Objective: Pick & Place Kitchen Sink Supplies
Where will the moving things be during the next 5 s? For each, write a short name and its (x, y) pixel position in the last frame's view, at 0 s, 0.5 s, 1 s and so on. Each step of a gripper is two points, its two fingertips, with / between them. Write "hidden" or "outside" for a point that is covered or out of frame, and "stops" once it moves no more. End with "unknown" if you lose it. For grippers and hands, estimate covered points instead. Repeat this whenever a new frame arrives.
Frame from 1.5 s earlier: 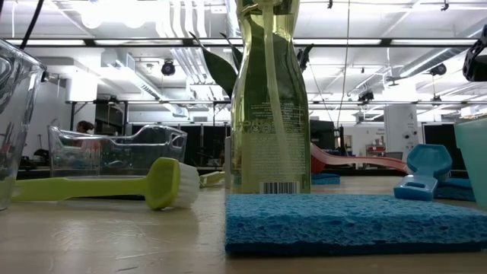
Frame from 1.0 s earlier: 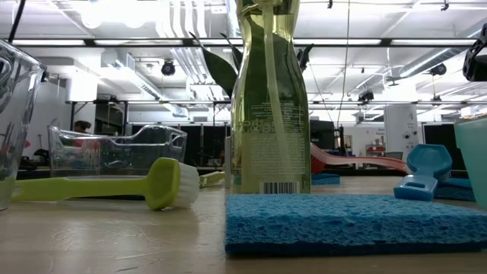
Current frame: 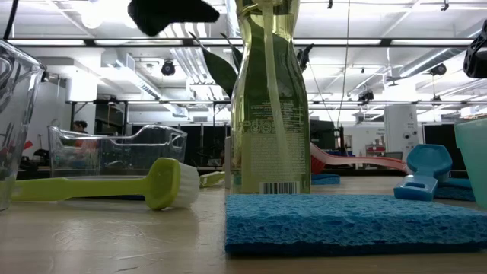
yellow-green spray bottle: (270, 93) (270, 93) (271, 93) (271, 93) (293, 70) (367, 29) (465, 11) hidden hidden hidden hidden
robot's left gripper: (208, 8)/outside (211, 41)/(209, 2) (237, 31)/outside (264, 29)/outside (274, 2)/outside outside outside outside outside outside outside

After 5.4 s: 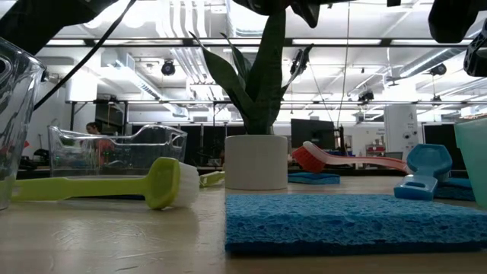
robot's left gripper: outside outside outside outside (245, 1)/outside (208, 56)/(219, 48) (209, 87)/(221, 81) (230, 97)/(240, 90) (243, 107)/(255, 101) (253, 111)/(263, 105) (257, 104)/(263, 100)

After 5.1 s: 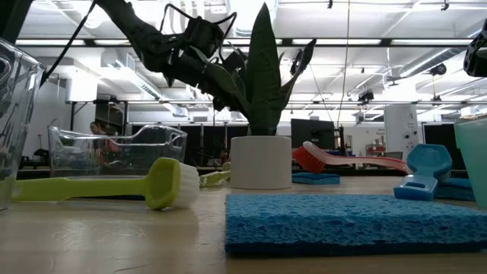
yellow-green soap bottle: hidden (257, 58) (270, 26) (293, 2) (329, 5) (364, 6) (384, 6) (383, 5) (382, 5) hidden (458, 14)
robot's left gripper: (256, 102)/(263, 98) (247, 51)/(253, 44) outside outside outside outside outside outside outside outside outside

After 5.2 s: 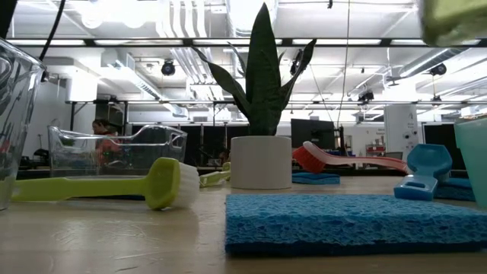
yellow-green soap bottle: (458, 14) (467, 18) (469, 19) (461, 15) (455, 12) (455, 18) (458, 25) (474, 36) (478, 44) stops

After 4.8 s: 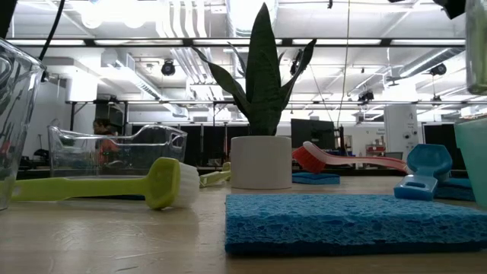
yellow-green soap bottle: (480, 40) (480, 54) (480, 68) (479, 80) hidden hidden hidden (482, 107) hidden hidden hidden

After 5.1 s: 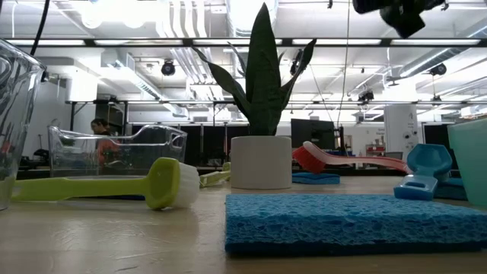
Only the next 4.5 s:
robot's left gripper: outside outside outside outside outside outside outside outside outside (165, 12)/(159, 0)
robot's right gripper: outside outside outside outside outside outside outside outside (330, 8)/(329, 9) (318, 20)/(318, 20)

